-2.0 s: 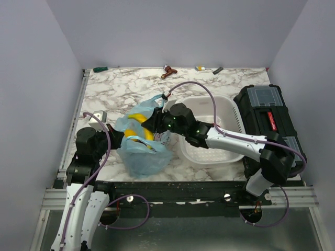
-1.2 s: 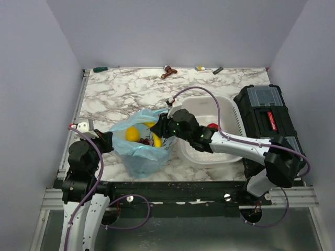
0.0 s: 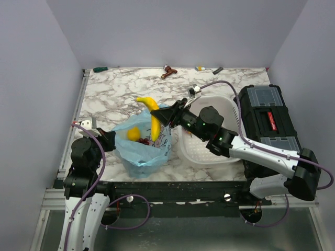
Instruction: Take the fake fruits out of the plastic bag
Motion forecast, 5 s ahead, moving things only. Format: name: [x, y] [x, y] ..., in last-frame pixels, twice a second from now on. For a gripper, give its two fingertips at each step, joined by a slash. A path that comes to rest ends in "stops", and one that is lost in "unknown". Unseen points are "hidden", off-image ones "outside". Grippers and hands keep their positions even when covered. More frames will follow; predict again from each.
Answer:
yellow banana: [153, 116] [199, 111] [212, 129] [206, 135] stops
dark red grape bunch: [144, 142] [144, 142] [144, 142] [144, 142] [144, 142] [144, 142] [144, 142] hidden [136, 149] [138, 142] [142, 139]
yellow lemon: [133, 134] [133, 134] [133, 134] [133, 134] [133, 134] [133, 134] [133, 134] [133, 134] hidden hidden [141, 125]
red tomato: hidden [213, 131] [214, 132] [217, 134] stops
robot's left gripper: [114, 131]/[114, 131] [115, 131]/[115, 131] [116, 132]/[116, 132] [118, 133]/[118, 133] [119, 133]/[119, 133] [121, 133]/[121, 133] [123, 134]/[123, 134] [123, 134]/[123, 134] [123, 136]/[123, 136] [118, 136]/[118, 136] [117, 136]/[117, 136]
robot's right gripper: [152, 111]/[156, 109] [203, 101]/[209, 101] [210, 122]/[216, 122] [206, 129]/[211, 129] [201, 123]/[215, 124] [178, 116]/[189, 115] [145, 139]/[150, 137] [132, 150]/[137, 148] [134, 171]/[137, 169] [139, 158]/[145, 156] [137, 142]/[147, 140]

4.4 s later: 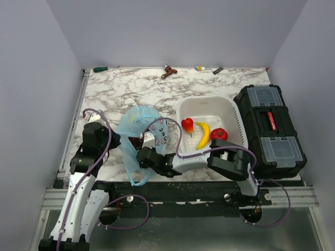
light blue plastic bag: [142, 141] [143, 139] [143, 134] [145, 134] [147, 135] [149, 136] [149, 137] [149, 144] stops
dark red grape bunch: [137, 143] [141, 139] [143, 142] hidden [149, 141] [149, 135] [145, 130] [146, 126] [170, 114] [196, 118] [203, 114]
yellow lemon: hidden [141, 124] [140, 128] hidden [141, 130] [142, 134] hidden hidden [146, 131] stops
robot's right gripper: [138, 158]/[142, 156] [139, 149]/[148, 146] [138, 132]/[153, 131] [136, 134]/[149, 133] [146, 133]/[147, 133] [144, 123]/[147, 123] [140, 118]/[142, 117] [133, 115]/[135, 114] [160, 95]/[163, 95] [201, 100]/[204, 100] [213, 93]/[216, 94]

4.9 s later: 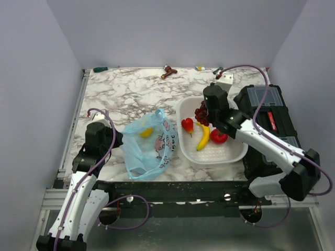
yellow banana: [204, 136] [204, 135] [204, 141] [204, 144] stops
dark red grape bunch: [203, 113] [206, 117] [207, 119] stops
yellow lemon: [146, 131] [146, 131] [146, 131] [146, 131] [146, 131] [146, 131] [147, 132] [151, 139] [152, 143] hidden hidden
robot's left gripper: [122, 134]/[122, 134] [122, 134]/[122, 134] [122, 134]/[122, 134] [122, 134]/[122, 134] [122, 134]/[122, 134] [123, 134]/[123, 134] [129, 132]/[129, 132] [143, 129]/[143, 129] [132, 140]/[132, 140] [133, 141]/[133, 141] [134, 142]/[134, 142]
robot's right gripper: [212, 93]/[215, 93] [213, 99]/[216, 99] [211, 107]/[218, 107] [207, 100]/[220, 102] [184, 109]/[197, 108] [148, 144]/[154, 139] [147, 139]/[154, 136] [149, 138]/[161, 135] [147, 143]/[162, 138] [146, 141]/[160, 135] [148, 139]/[158, 134]

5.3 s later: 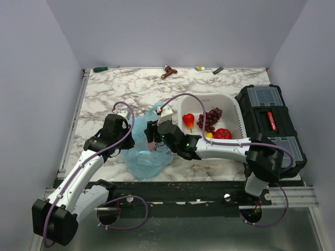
light blue plastic bag: [147, 144] [146, 142] [145, 141] [135, 137] [127, 134] [127, 134] [127, 134] stops
yellow lemon: hidden [159, 133] [169, 125] [185, 126] [196, 127] [198, 126] [196, 130] [194, 136] stops
red pear-shaped fruit: [188, 121] [188, 121] [188, 121] [188, 121] [188, 121] [188, 121] [190, 120] [193, 117] stops
robot's left gripper: [134, 142]/[134, 142] [134, 141]/[134, 141] [129, 139]/[129, 139] [114, 136]/[114, 136] [101, 137]/[107, 135] [95, 139]/[113, 132] [96, 138]/[115, 132] [97, 137]/[115, 131] [94, 135]/[114, 129] [80, 115]/[102, 113] [63, 118]/[87, 120]
robot's right gripper: [146, 130]/[157, 127] [144, 136]/[154, 132] [158, 124]/[169, 120] [181, 120]/[193, 119] [189, 120]/[201, 121] [193, 121]/[205, 123] [188, 121]/[201, 123] [189, 121]/[204, 123] [199, 108]/[217, 111] [235, 104]/[251, 103] [253, 105]/[267, 104]

